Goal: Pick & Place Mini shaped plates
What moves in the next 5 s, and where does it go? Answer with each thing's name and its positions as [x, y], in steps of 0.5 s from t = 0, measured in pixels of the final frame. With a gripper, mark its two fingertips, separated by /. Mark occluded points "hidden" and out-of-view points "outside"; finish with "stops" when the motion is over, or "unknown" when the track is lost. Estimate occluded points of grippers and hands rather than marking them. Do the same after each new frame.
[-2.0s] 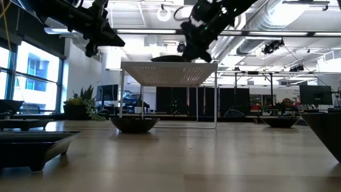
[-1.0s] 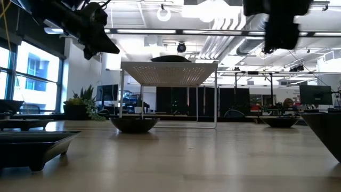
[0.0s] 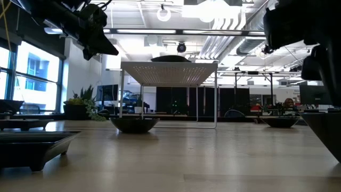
black square dish: [329, 134] [329, 134] [299, 112] [230, 22] [190, 12] [175, 43] [178, 60] hidden hidden hidden hidden
robot's right gripper: outside outside [316, 111]/[316, 111] [230, 17]/[230, 18] [201, 18]/[201, 18] [185, 46]/[186, 46] [185, 61]/[186, 61] [183, 62]/[184, 63] [180, 63]/[183, 65] [179, 44]/[179, 45] [198, 25]/[198, 25]

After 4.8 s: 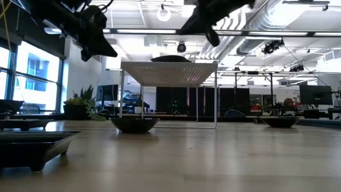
black round dish: [135, 125] [135, 125] [135, 125] [135, 125] [136, 125] [141, 125] [146, 126] [149, 125] [151, 125] [157, 126] [159, 126]
robot's left gripper: [117, 56]/[117, 56] [103, 63]/[103, 63] [95, 93]/[99, 90] [109, 114]/[117, 108] [109, 120]/[117, 114] [118, 123]/[122, 120] [121, 117]/[121, 116] [113, 122]/[121, 116] [113, 125]/[118, 122] [121, 125]/[128, 120] [120, 126]/[132, 117]
robot's right gripper: [180, 33]/[180, 33] [220, 19]/[220, 19] [227, 16]/[227, 16] stops

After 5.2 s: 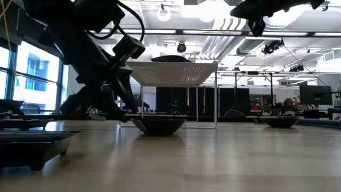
black round dish: [159, 126] [159, 126] [152, 126] [157, 68] [161, 45] [165, 46] [167, 49] [169, 55] [169, 59] stops
robot's left gripper: [125, 123]/[135, 115] [125, 123]/[134, 116] [130, 128]/[135, 124] [149, 88]/[149, 88] [151, 20]/[151, 20] [157, 38]/[157, 38] [164, 50]/[164, 50] [167, 55]/[167, 54] [167, 55]/[168, 54] [176, 42]/[176, 42] [181, 26]/[181, 26]
robot's right gripper: [229, 14]/[229, 14] [229, 14]/[229, 14] [229, 14]/[229, 14] [229, 14]/[229, 14] [229, 14]/[229, 14] [229, 14]/[229, 14] [228, 15]/[228, 15] [226, 18]/[226, 18] [226, 18]/[226, 18] [226, 19]/[226, 19] [225, 39]/[225, 39]

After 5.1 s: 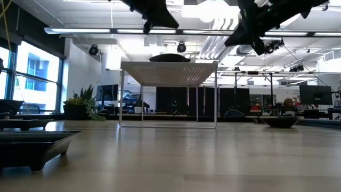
robot's left gripper: [177, 27]/[177, 26] [137, 25]/[137, 25] [77, 54]/[77, 54] [22, 92]/[21, 92] [14, 116]/[6, 116] [20, 121]/[13, 121] [18, 120]/[11, 120] [13, 120]/[13, 120] [37, 81]/[37, 81] [30, 95]/[29, 95] [45, 101]/[44, 99]

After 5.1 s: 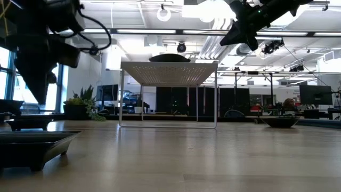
black rectangular footed dish: [29, 125] [29, 125] [28, 124] [65, 82] [122, 31] [151, 49] [157, 61] [159, 60] hidden hidden hidden
robot's left gripper: [42, 104]/[41, 102] [28, 122]/[27, 120] [28, 122]/[28, 122] [53, 79]/[53, 79] [112, 30]/[112, 30] [144, 50]/[144, 50] [149, 59]/[149, 59] [152, 60]/[152, 60] [159, 64]/[159, 64] [158, 65]/[159, 65] [154, 66]/[157, 63]

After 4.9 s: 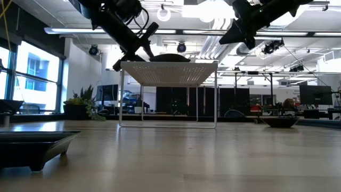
robot's left gripper: [155, 69]/[158, 65] [136, 59]/[139, 58] [137, 56]/[137, 56] [132, 60]/[132, 60] [117, 63]/[117, 63] [113, 58]/[113, 58] [111, 61]/[111, 61] [110, 64]/[110, 64] stops
robot's right gripper: [219, 43]/[219, 43] [219, 43]/[219, 43] [220, 45]/[220, 45] [226, 52]/[228, 54] [240, 57]/[242, 60] [250, 73]/[254, 76] [258, 95]/[261, 97] [261, 109]/[261, 110] [273, 117]/[271, 119] [272, 121]/[271, 123] [272, 122]/[272, 123]

